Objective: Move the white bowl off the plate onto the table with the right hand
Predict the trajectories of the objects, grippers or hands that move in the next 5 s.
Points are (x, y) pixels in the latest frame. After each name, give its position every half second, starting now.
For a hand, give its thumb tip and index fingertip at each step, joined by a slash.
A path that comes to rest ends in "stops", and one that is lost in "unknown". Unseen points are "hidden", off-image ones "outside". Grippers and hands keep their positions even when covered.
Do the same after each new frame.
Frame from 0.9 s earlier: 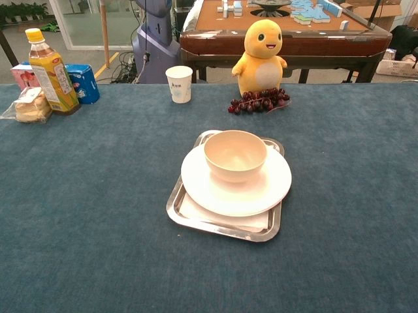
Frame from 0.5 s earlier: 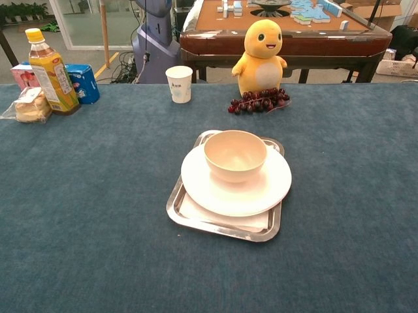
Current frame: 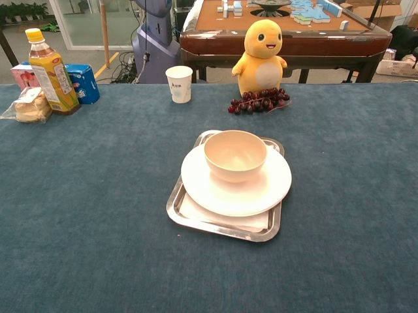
beige bowl: (235, 156) (235, 156) (235, 156) (235, 156) (235, 156) (235, 156) (235, 156) (235, 156) (251, 155) (258, 143) (277, 135)
white and black five-fingered robot hand: outside (403, 145)/(400, 119) (336, 155)/(326, 129) (289, 170)/(275, 144) (264, 176)/(254, 156) (254, 175)/(247, 161) (248, 176)/(244, 166) (246, 176)/(247, 168) (247, 175)/(251, 168) (248, 165)/(253, 157) (266, 156)/(272, 148)

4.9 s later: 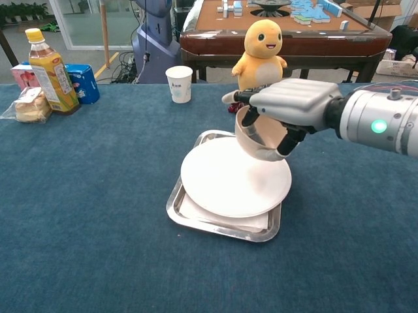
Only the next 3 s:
beige bowl: (268, 132) (313, 147) (331, 164) (332, 171) stops
white and black five-fingered robot hand: (257, 153)/(263, 145) (302, 167)/(309, 159) (322, 184)/(329, 175) (337, 190)/(330, 170) (386, 153)/(374, 123) outside outside

